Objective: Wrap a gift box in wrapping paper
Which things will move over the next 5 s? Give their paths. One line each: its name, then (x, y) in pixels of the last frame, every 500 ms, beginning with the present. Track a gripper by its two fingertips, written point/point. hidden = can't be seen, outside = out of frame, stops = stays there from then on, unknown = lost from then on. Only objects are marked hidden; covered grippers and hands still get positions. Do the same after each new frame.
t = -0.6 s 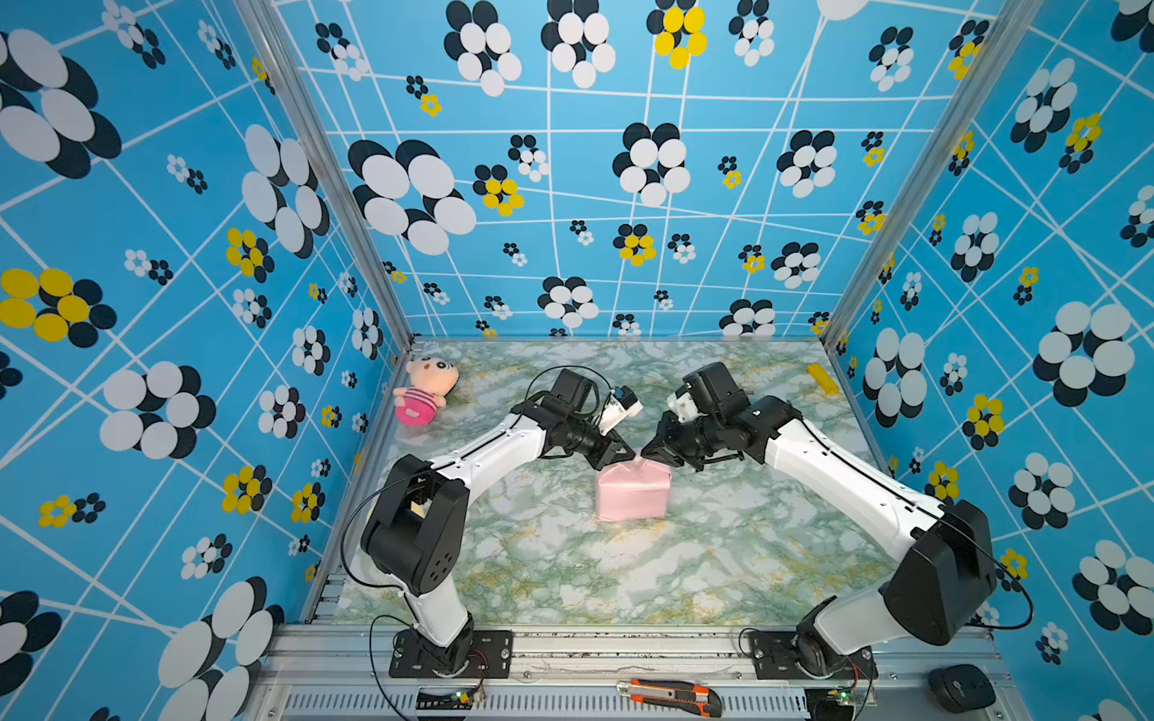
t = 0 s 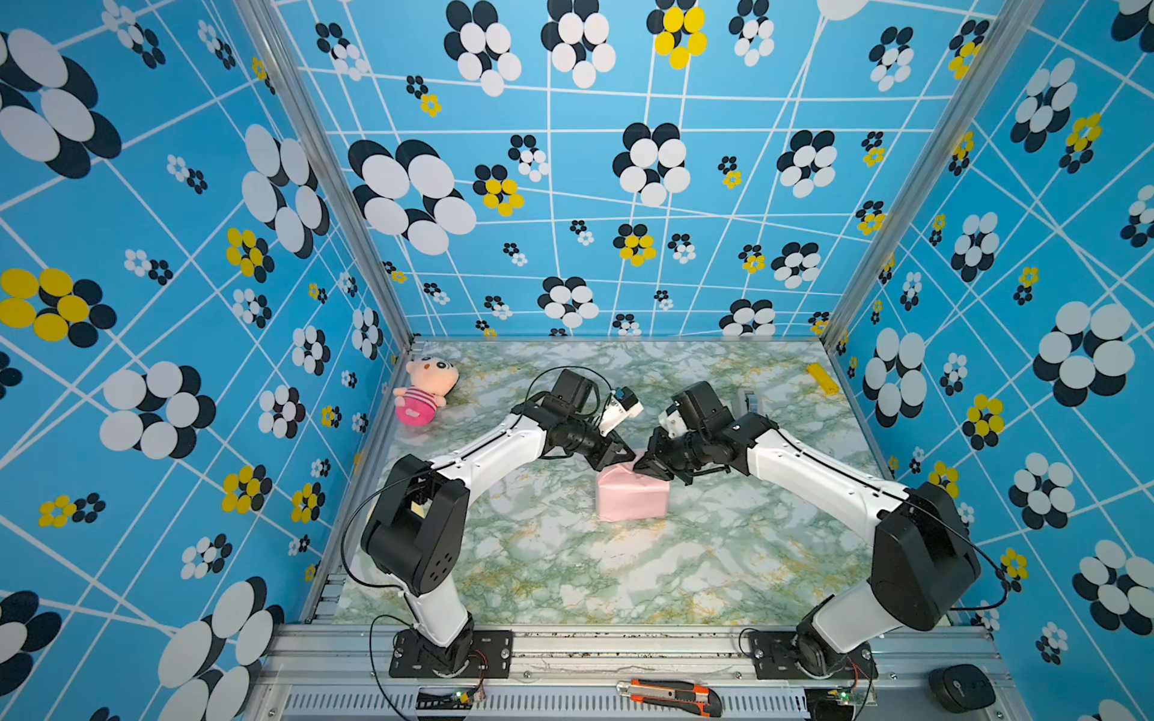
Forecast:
robot's left gripper: (633, 456)/(633, 457) (623, 430)/(630, 436) (639, 455)/(639, 455) (636, 462)/(637, 462) (637, 459)/(637, 460) (638, 460)/(638, 460) (620, 431)/(639, 446) (576, 451)/(605, 451) (589, 463)/(612, 458) (600, 460)/(611, 458) (597, 448)/(608, 449)
robot's right gripper: (635, 470)/(635, 470) (635, 471)/(636, 471) (635, 471)/(636, 472) (643, 477)/(643, 477) (649, 470)/(650, 470) (642, 478)/(642, 478) (667, 454)/(683, 464) (643, 457)/(680, 473) (634, 466)/(666, 484) (640, 467)/(658, 477) (642, 456)/(655, 460)

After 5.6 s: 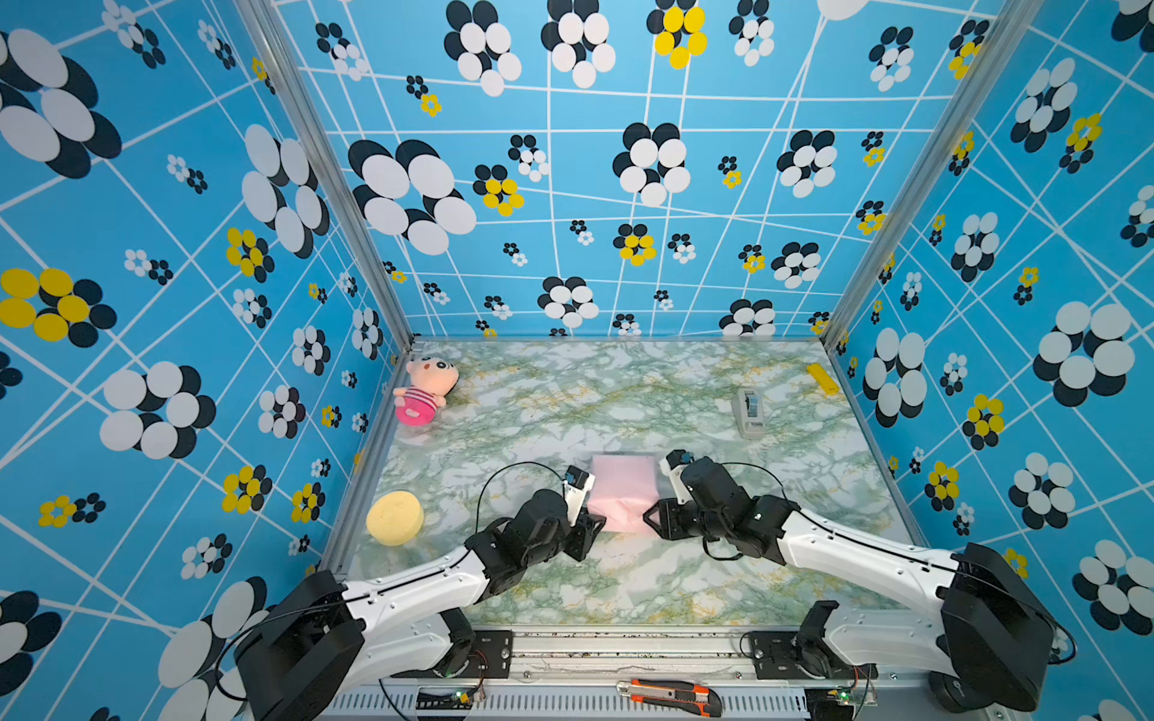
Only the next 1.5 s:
robot's left gripper: (589, 513)/(604, 521) (515, 450)/(562, 459) (445, 453)/(490, 449) (451, 440)/(494, 436)
robot's right gripper: (644, 518)/(657, 517) (699, 454)/(742, 454) (768, 450)/(814, 458) (752, 435)/(794, 440)

